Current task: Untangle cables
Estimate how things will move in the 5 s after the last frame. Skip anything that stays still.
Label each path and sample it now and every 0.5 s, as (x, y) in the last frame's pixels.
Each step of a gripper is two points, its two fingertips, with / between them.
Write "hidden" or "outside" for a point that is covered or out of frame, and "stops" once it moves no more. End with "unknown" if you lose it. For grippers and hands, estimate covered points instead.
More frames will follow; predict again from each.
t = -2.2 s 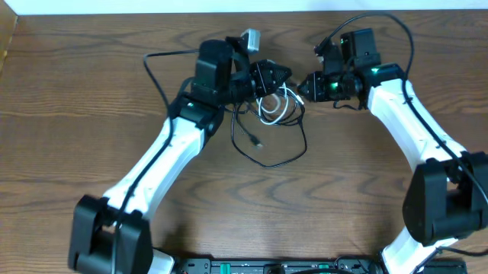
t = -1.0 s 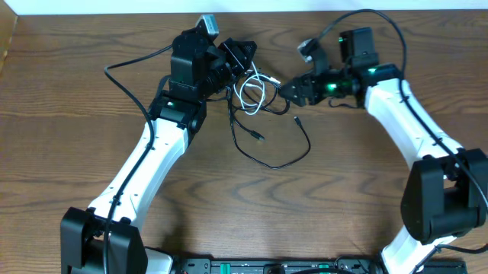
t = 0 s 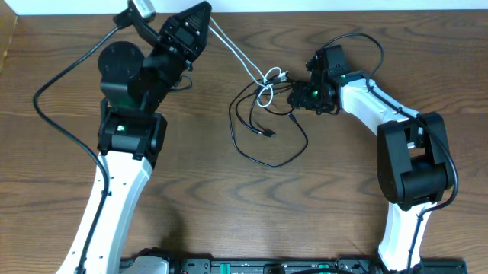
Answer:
white cable: (249, 62) (241, 50) (246, 87) (252, 109) (255, 83) (237, 79) (230, 78) (233, 78) (247, 70) (270, 57) (278, 46)
black cable with slim plugs: (262, 104) (265, 102) (259, 108) (252, 110) (244, 100) (235, 98) (232, 101) (234, 102) (240, 99) (250, 95) (253, 92)
black USB cable: (266, 131) (266, 130) (264, 133) (262, 135) (264, 131) (256, 130) (251, 133) (251, 134) (256, 132) (263, 126) (263, 124)
robot's left gripper: (206, 5)/(206, 4) outside (257, 69)/(257, 68) (280, 68)/(281, 68) (254, 17)/(254, 18) outside outside outside outside (246, 35)/(246, 35) outside
robot's right gripper: (290, 101)/(308, 103) (291, 99)/(309, 103) (290, 92)/(306, 91) (274, 89)/(289, 85) (272, 91)/(287, 87) (275, 105)/(288, 106) (273, 105)/(287, 105) (260, 69)/(273, 57) (242, 83)/(244, 82) (316, 32)/(316, 32) (337, 48)/(337, 48)

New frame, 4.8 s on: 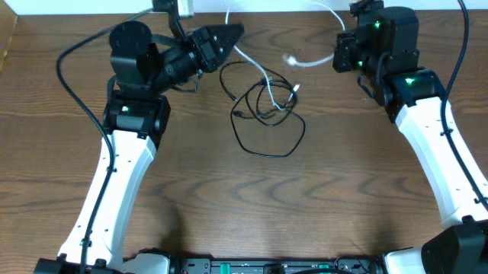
white cable: (284, 49) (269, 49) (246, 72) (213, 94) (221, 95) (246, 76) (290, 64) (413, 79) (465, 80) (483, 100) (486, 92)
black cable with slim plugs: (256, 93) (250, 95) (253, 105) stops
black USB cable: (268, 123) (259, 126) stops
robot's left gripper: (241, 26)/(241, 26) outside outside (229, 37)/(230, 37) (232, 40)/(233, 39) (245, 44)/(245, 43) (241, 48)/(250, 39) (240, 50)/(249, 42) (240, 55)/(249, 46) (240, 55)/(249, 46) (237, 61)/(247, 52)
robot's right gripper: (338, 38)/(338, 38) (324, 65)/(332, 64) (289, 79)/(307, 72) (278, 73)/(293, 58) (242, 76)/(248, 62) (237, 70)/(237, 70) outside (446, 15)/(446, 15) outside outside outside

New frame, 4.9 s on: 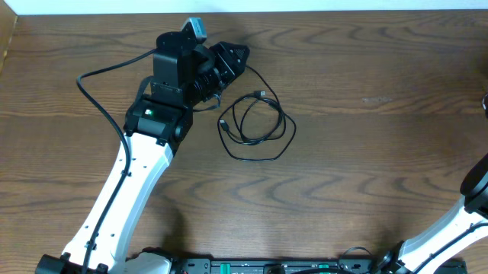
white cable: (486, 101) (485, 53) hidden (486, 76) stops
black cable with slim plugs: (253, 105) (253, 105) (253, 105) (253, 105) (253, 105) (254, 104) (270, 92) (265, 83) (252, 76) (237, 78) (231, 76)
black USB cable: (256, 128) (256, 128) (256, 128) (256, 128) (256, 128) (258, 128) (287, 117) (289, 107) (281, 97) (268, 94) (261, 89)
robot's left gripper: (238, 59)/(247, 50) (236, 62)/(247, 54) (238, 93)/(250, 88) (267, 129)/(278, 132) (265, 132)/(276, 137) (273, 130)/(274, 130) (280, 61)/(281, 62) (256, 20)/(258, 20) (242, 5)/(244, 5) outside outside
robot's right gripper: outside (467, 62)/outside (389, 43)/(411, 57) (356, 56)/(385, 65) (355, 61)/(385, 71) (355, 62)/(385, 71) (346, 62)/(376, 70) (306, 69)/(333, 69) (274, 74)/(295, 69) (278, 67)/(297, 62) (258, 87)/(265, 77)

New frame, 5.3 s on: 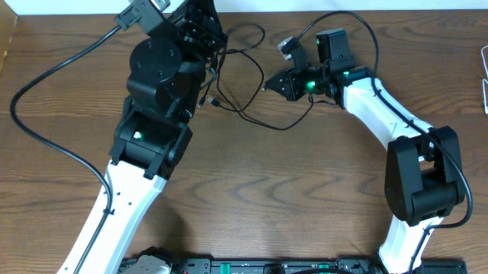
black cable with slim plugs: (230, 74) (215, 82) (209, 88) (207, 76) (207, 81) (213, 108) (240, 127) (255, 117) (268, 92) (263, 68) (243, 70)
black USB cable: (259, 86) (239, 88) (231, 90) (269, 90) (295, 96) (304, 99) (299, 100) (294, 99) (293, 100) (297, 102) (303, 104)
robot's left gripper: outside outside outside outside (136, 12)/(137, 11) (157, 40)/(159, 40) (228, 90)/(229, 90) (261, 81)/(262, 82) (272, 55)/(272, 56) (253, 32)/(253, 33) (224, 0)/(224, 1)
robot's right gripper: (269, 84)/(270, 83) (279, 79)/(289, 74) (227, 94)/(233, 85) (294, 88)/(294, 88) (350, 96)/(350, 96) (348, 97)/(353, 97) (320, 90)/(337, 92) (310, 81)/(332, 85) (304, 87)/(323, 89) (315, 75)/(342, 78) (295, 72)/(321, 70)

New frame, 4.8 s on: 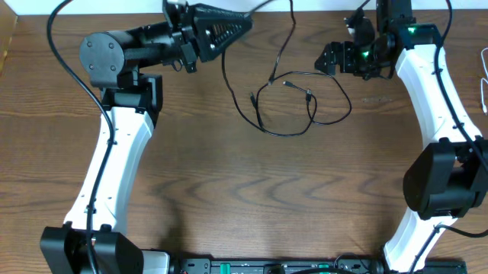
black cable with slim plugs: (257, 65) (220, 85) (210, 117) (205, 121) (208, 123) (217, 118) (223, 110) (234, 103) (246, 91) (268, 119) (273, 125)
robot's left gripper: (246, 18)/(246, 19) (199, 14)/(199, 13) (182, 51)/(183, 50) (182, 59)/(182, 58) (182, 63)/(183, 62) (184, 73)/(185, 72) (212, 77)/(213, 77) (242, 83)/(244, 82) (245, 83)/(249, 82) (263, 82)/(267, 82) (251, 77)/(257, 77)
robot's right gripper: (314, 66)/(343, 68) (264, 101)/(285, 98) (255, 118)/(271, 116) (256, 136)/(266, 135) (261, 138)/(262, 138) (294, 105)/(294, 105) (268, 81)/(268, 81) (252, 66)/(252, 66) (256, 45)/(256, 45) (245, 44)/(245, 44) (288, 83)/(296, 85)

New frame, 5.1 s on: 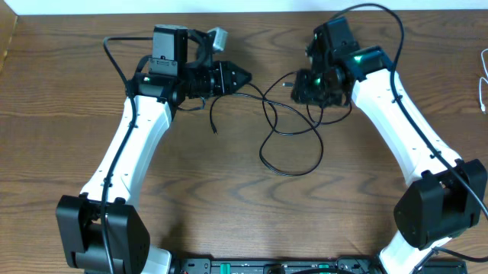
black cable with slim plugs: (273, 125) (273, 125) (273, 125) (273, 125) (263, 105) (331, 114) (399, 122) (467, 131) (467, 142) stops
robot's left gripper: (243, 78)/(250, 76) (229, 80)/(237, 77) (227, 81)/(237, 78) (227, 81)/(237, 78) (226, 81)/(236, 78) (225, 81)/(235, 77) (224, 80)/(234, 77) (223, 80)/(234, 77) (222, 80)/(233, 77) (204, 88)/(215, 83) (188, 92)/(198, 86)
robot's right gripper: (294, 97)/(307, 99) (314, 138)/(335, 140) (311, 151)/(325, 154) (313, 155)/(319, 156) (311, 92)/(311, 92) outside outside outside outside (339, 70)/(363, 71) (303, 116)/(326, 110)

